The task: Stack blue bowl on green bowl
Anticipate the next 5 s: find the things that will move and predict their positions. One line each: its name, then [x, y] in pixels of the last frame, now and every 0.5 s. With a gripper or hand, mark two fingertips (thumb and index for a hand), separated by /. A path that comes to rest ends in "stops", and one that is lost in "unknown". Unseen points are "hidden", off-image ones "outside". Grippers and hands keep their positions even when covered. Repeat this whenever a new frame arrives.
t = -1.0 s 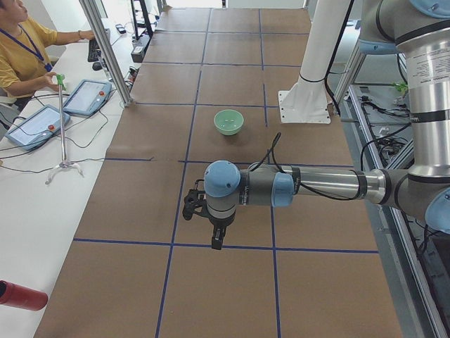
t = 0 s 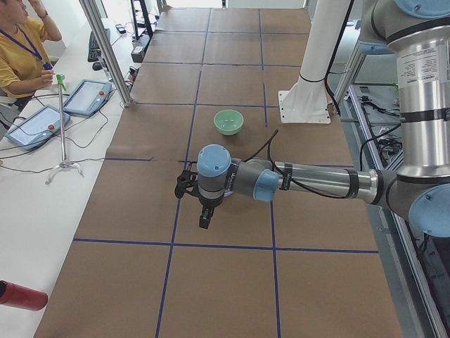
blue bowl: [220, 186] [220, 186] [220, 185] [218, 169] [215, 153] [219, 137] [226, 122] [229, 117] [229, 119] [229, 120] hidden
robot gripper: [202, 228]/[205, 224] [213, 218]/[216, 214] [223, 208]/[225, 203] [221, 187]/[222, 183] [218, 167]/[219, 163] [223, 148]/[225, 145] [233, 131]/[236, 128] [237, 126]/[240, 123] [236, 128]/[240, 124] [234, 132]/[237, 128] [216, 160]/[218, 157]
hand on the left: [52, 71]/[53, 75] [52, 71]/[54, 74] [52, 70]/[55, 74] [52, 71]/[55, 74] [52, 71]/[55, 75] [52, 71]/[56, 75] [53, 72]/[56, 75] [53, 72]/[57, 76] [55, 72]/[59, 78] [58, 71]/[64, 85] [58, 72]/[65, 85]
hand on the right: [30, 4]/[29, 0] [27, 16]/[24, 13] [23, 27]/[19, 25] [22, 27]/[17, 25] stops

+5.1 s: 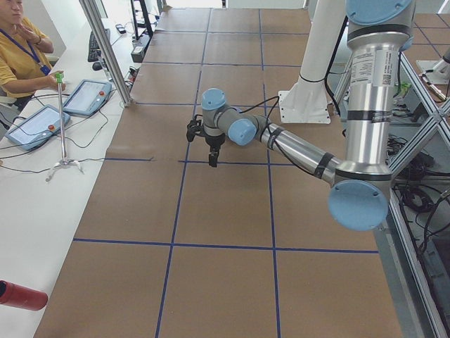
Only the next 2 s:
robot gripper: [212, 167]/[214, 163] [215, 217]/[218, 213] [217, 251]/[221, 246] [217, 252]/[221, 248] [217, 254]/[221, 250]

